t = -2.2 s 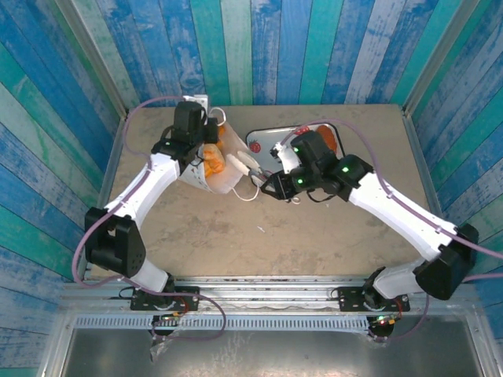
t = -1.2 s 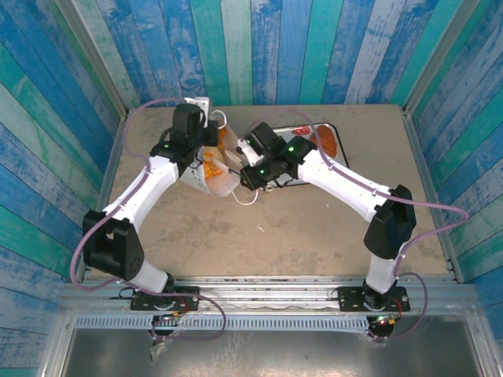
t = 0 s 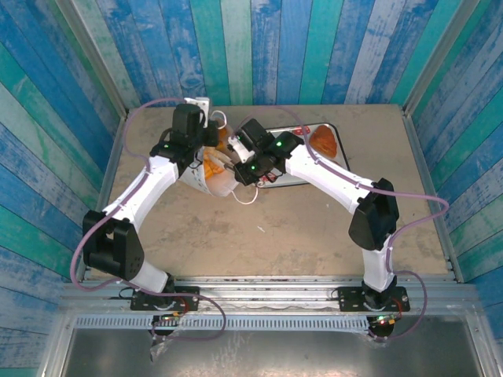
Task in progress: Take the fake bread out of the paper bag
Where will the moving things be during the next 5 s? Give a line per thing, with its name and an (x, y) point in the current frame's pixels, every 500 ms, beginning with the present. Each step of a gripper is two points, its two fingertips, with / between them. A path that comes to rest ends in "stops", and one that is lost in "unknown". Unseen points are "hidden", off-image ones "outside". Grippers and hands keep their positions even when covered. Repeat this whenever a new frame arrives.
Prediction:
white-tipped tongs: (226, 167) (237, 169) (248, 173) (258, 172) (297, 154) (317, 157) (316, 166) (316, 171) (320, 170) (323, 168) (327, 167)
striped bread roll: (212, 159) (215, 159) (222, 161) (228, 156) (270, 133) (296, 141) (296, 154) (296, 161) (298, 160) (299, 158) (302, 159)
robot's right gripper: (237, 179)/(243, 175) (243, 180)/(249, 176) (252, 186)/(258, 183) (262, 185)/(267, 182) (297, 169)/(303, 169) (316, 168)/(321, 170) (313, 179)/(318, 181) (316, 180)/(321, 182) (317, 179)/(323, 182) (319, 176)/(328, 180) (322, 175)/(331, 179)

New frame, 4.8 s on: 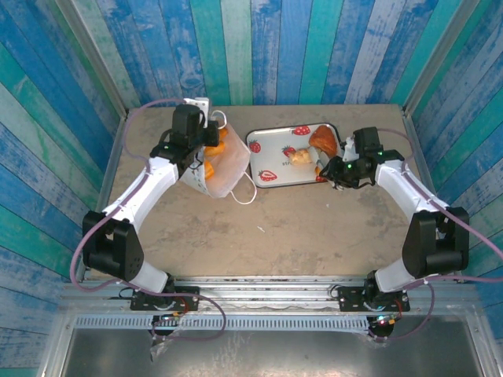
white-tipped tongs: (325, 167) (329, 167) (329, 161) (297, 161) (260, 171) (239, 182) (230, 184) (225, 182) (225, 182) (229, 180) (243, 174)
pumpkin-shaped bun: (204, 170) (204, 170) (204, 170) (204, 170) (203, 171) (202, 173) (202, 175) (202, 175) (203, 175) (206, 171) (215, 161)
large oval bread loaf: (209, 145) (209, 145) (209, 145) (209, 145) (210, 146) (210, 148) (211, 150) (211, 151) (218, 159) stops
robot's right gripper: (321, 175)/(330, 179) (324, 176)/(333, 179) (326, 171)/(335, 174) (298, 174)/(307, 174) (261, 186)/(270, 184) (243, 197)/(253, 194) (234, 193)/(244, 190) (228, 194)/(238, 191) (228, 193)/(235, 191) (234, 191)/(240, 189) (246, 188)/(252, 187)

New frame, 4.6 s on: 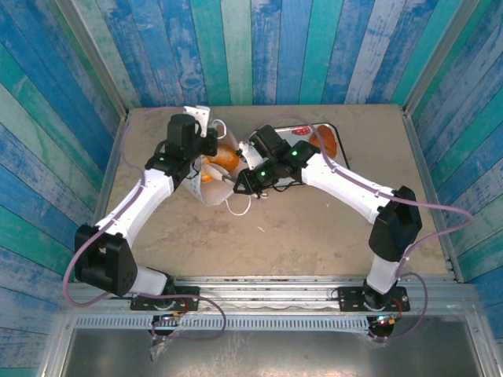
white-tipped tongs: (230, 180) (246, 173) (260, 167) (270, 161) (279, 156) (291, 150) (290, 152) (284, 150) (280, 148) (285, 150) (289, 152)
pumpkin-shaped bun: (207, 170) (217, 159) (228, 149) (237, 142) (244, 134) (260, 127) (266, 137) (260, 136) (255, 136) (259, 137) (263, 140)
robot's right gripper: (236, 190)/(242, 188) (251, 187)/(256, 186) (266, 177)/(270, 177) (280, 173)/(284, 174) (282, 169)/(286, 170) (295, 160)/(298, 161) (290, 163)/(294, 165) (282, 157)/(285, 160) (278, 154)/(280, 157) (283, 157)/(286, 160) (287, 159)/(292, 164)

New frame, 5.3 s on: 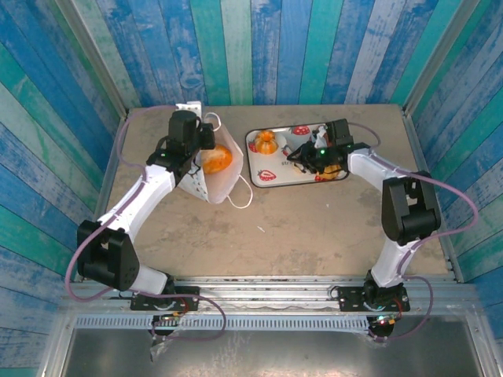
white-tipped tongs: (292, 152) (298, 149) (286, 161) (256, 171) (246, 174) (244, 173) (243, 171) (240, 169) (243, 170) (244, 173) (245, 176)
robot's right gripper: (289, 159)/(295, 164) (295, 157)/(302, 162) (286, 172)/(294, 174) (258, 185)/(268, 184) (244, 189)/(255, 188) (246, 183)/(257, 183) (244, 179)/(255, 179) (242, 178)/(254, 178) (244, 180)/(250, 180) (241, 181)/(247, 180) (248, 192)/(253, 192)

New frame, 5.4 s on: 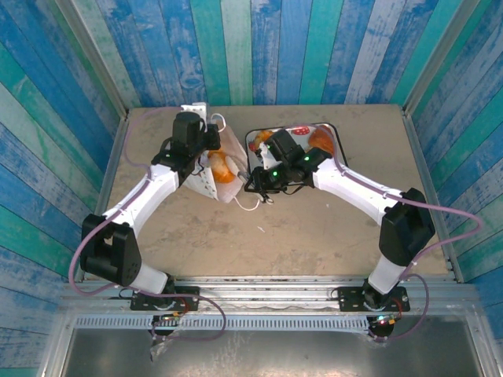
white-tipped tongs: (245, 179) (245, 184) (248, 188) (248, 189) (243, 186) (237, 180) (237, 178) (240, 177) (244, 177) (256, 172) (274, 165)
large oval bread loaf: (222, 166) (223, 167) (223, 165) (223, 165) (223, 165) (222, 163) (222, 161) (223, 159) (224, 158) (234, 150) (250, 137)
robot's left gripper: (214, 127)/(214, 127) (214, 127)/(214, 127) (214, 126)/(214, 126) (214, 126)/(214, 126) (214, 126)/(214, 126) (215, 126)/(215, 126) (215, 126)/(215, 126) (214, 126)/(215, 126) (213, 123)/(213, 123) (211, 120)/(211, 120) (209, 117)/(209, 117)
robot's right gripper: (246, 189)/(253, 190) (248, 194)/(259, 195) (251, 197)/(261, 199) (250, 198)/(261, 201) (246, 194)/(256, 198) (242, 189)/(252, 194) (238, 184)/(247, 188) (239, 183)/(245, 186) (246, 187)/(251, 189) (255, 186)/(260, 188) (276, 177)/(280, 179)

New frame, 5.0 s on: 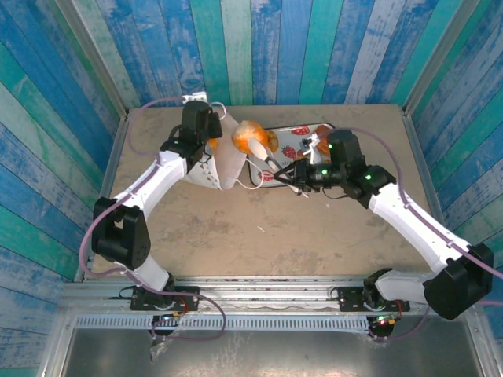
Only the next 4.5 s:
white-tipped tongs: (273, 165) (294, 165) (296, 181) (291, 179) (287, 177) (291, 181) (294, 184) (302, 185) (305, 178) (276, 170)
large oval bread loaf: (250, 137) (272, 137) (275, 156) (272, 157) (268, 157) (271, 161) (274, 168) stops
robot's right gripper: (275, 177)/(280, 179) (295, 174)/(299, 177) (294, 190)/(299, 193) (289, 188)/(293, 191) (287, 186)/(291, 189) (293, 188)/(298, 194) (296, 191)/(302, 199) (302, 193)/(309, 201) (307, 190)/(314, 196) (279, 180)/(287, 182)

